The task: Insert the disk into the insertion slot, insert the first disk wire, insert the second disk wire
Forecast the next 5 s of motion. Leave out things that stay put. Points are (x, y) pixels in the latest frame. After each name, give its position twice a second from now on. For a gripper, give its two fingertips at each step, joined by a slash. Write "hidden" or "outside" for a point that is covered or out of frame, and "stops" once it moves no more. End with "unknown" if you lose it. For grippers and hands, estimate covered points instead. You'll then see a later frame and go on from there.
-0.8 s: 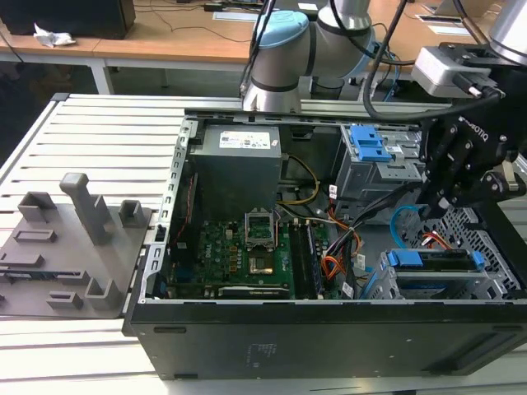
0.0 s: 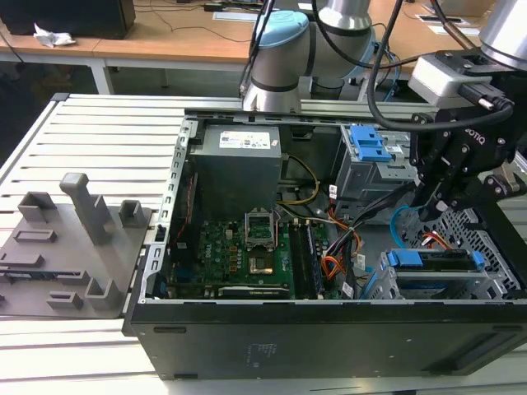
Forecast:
blue data cable: (400, 222) (400, 223) (399, 223) (399, 223) (400, 225) (402, 228) (404, 229) (407, 228) stops
gripper: (419, 203)/(430, 215) (419, 209)/(431, 221) (420, 210)/(431, 222) (424, 214)/(427, 218) (429, 224)/(432, 228) (429, 234)/(432, 238) (425, 235)/(428, 239) (432, 238)/(435, 242) (435, 241)/(438, 245) (436, 244)/(438, 249) (436, 246)/(439, 250)

